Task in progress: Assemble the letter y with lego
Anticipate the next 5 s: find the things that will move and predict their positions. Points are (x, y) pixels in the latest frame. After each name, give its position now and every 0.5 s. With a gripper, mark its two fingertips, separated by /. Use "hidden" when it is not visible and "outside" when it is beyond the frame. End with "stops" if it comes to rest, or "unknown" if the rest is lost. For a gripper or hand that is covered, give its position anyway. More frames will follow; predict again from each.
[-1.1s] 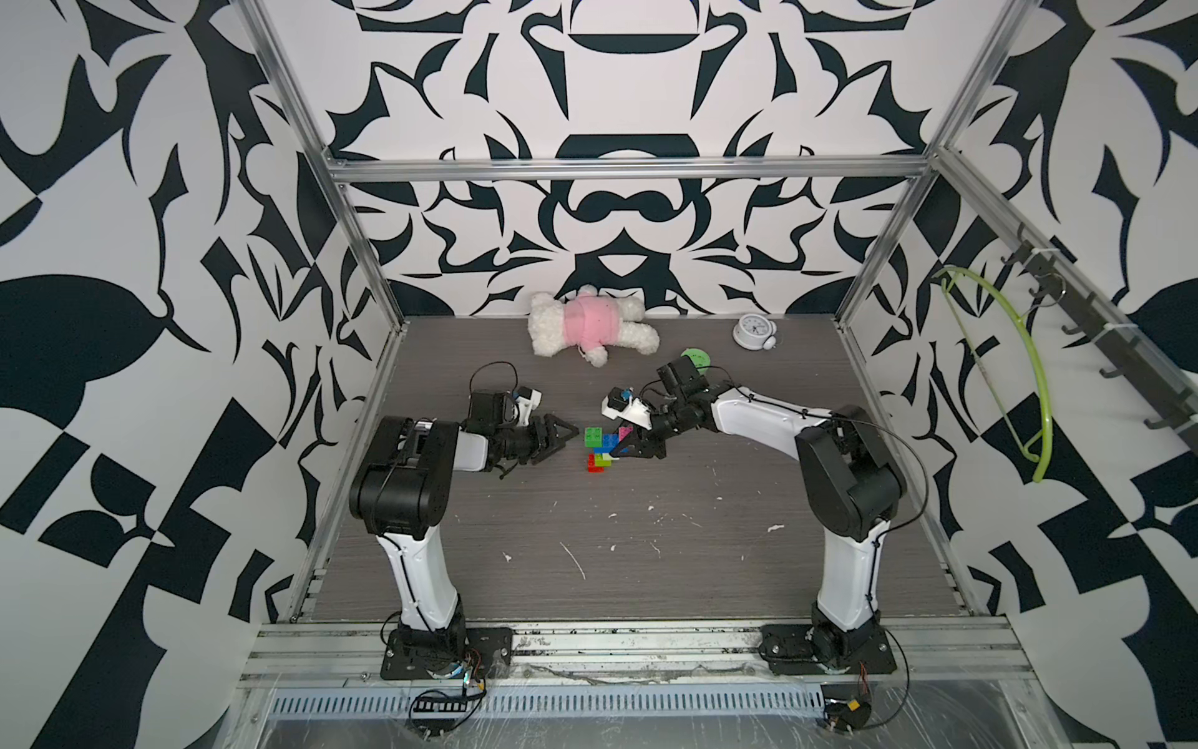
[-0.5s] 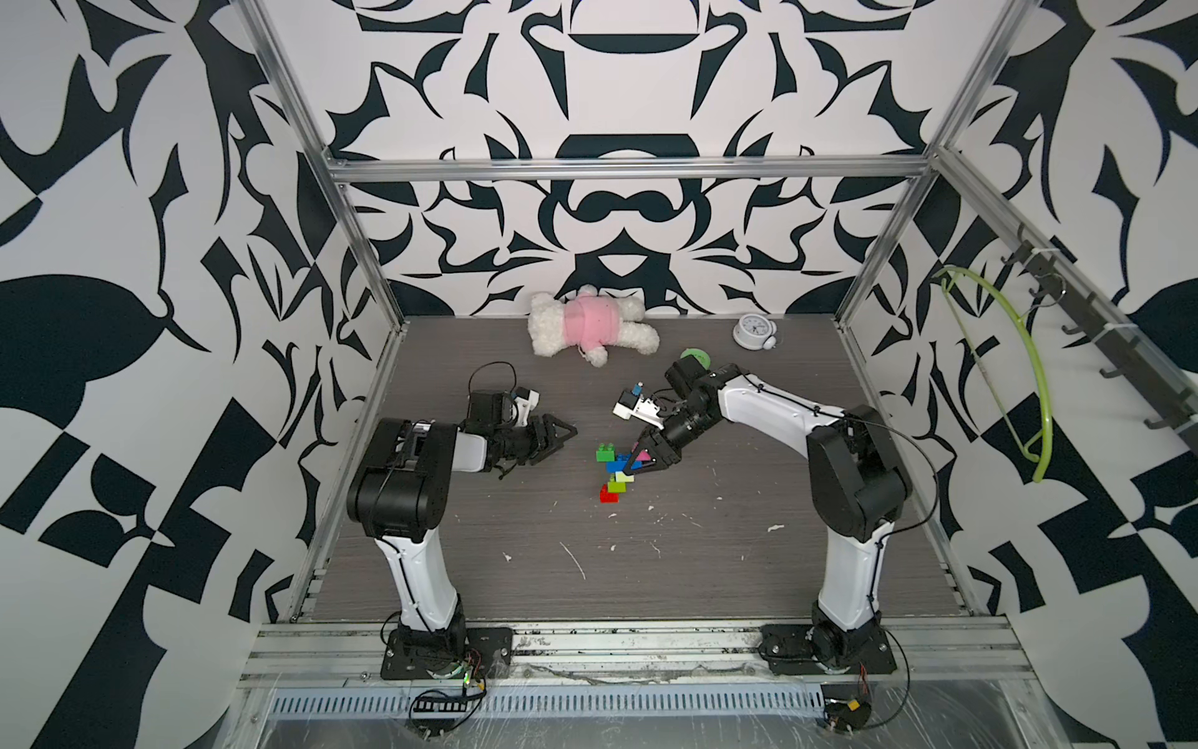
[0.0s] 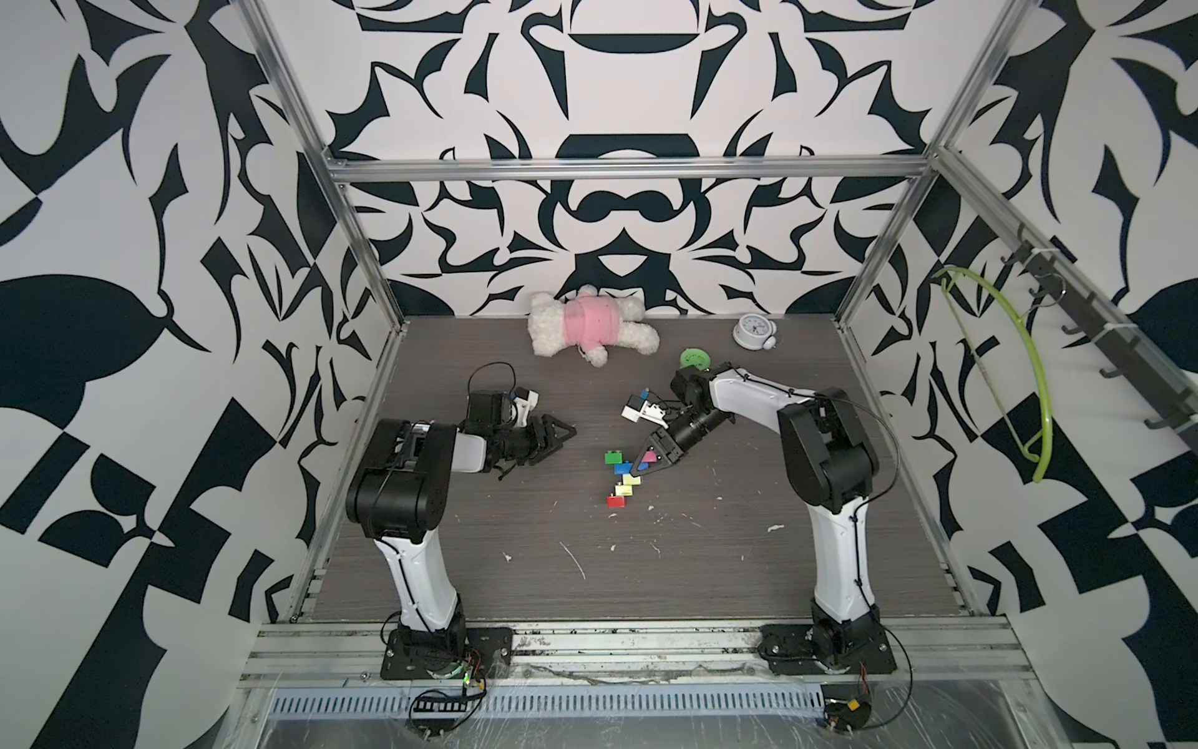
left gripper: (577, 431)/(563, 444) (577, 431)/(563, 444) (577, 431)/(563, 444) (577, 431)/(563, 444) (576, 431)/(562, 444) (575, 431)/(561, 445) (575, 431)/(560, 446) (555, 422)/(543, 430) (508, 407)/(506, 425) (494, 425)/(498, 449) (496, 423)/(502, 453)
right gripper: (646, 470)/(644, 455) (646, 470)/(642, 455) (647, 470)/(642, 455) (655, 467)/(647, 451) (662, 465)/(651, 451) (668, 464)/(655, 453) (674, 463)/(659, 455) (711, 443)/(700, 433) (743, 449)/(741, 427) (754, 463)/(754, 436) (747, 466)/(747, 436)

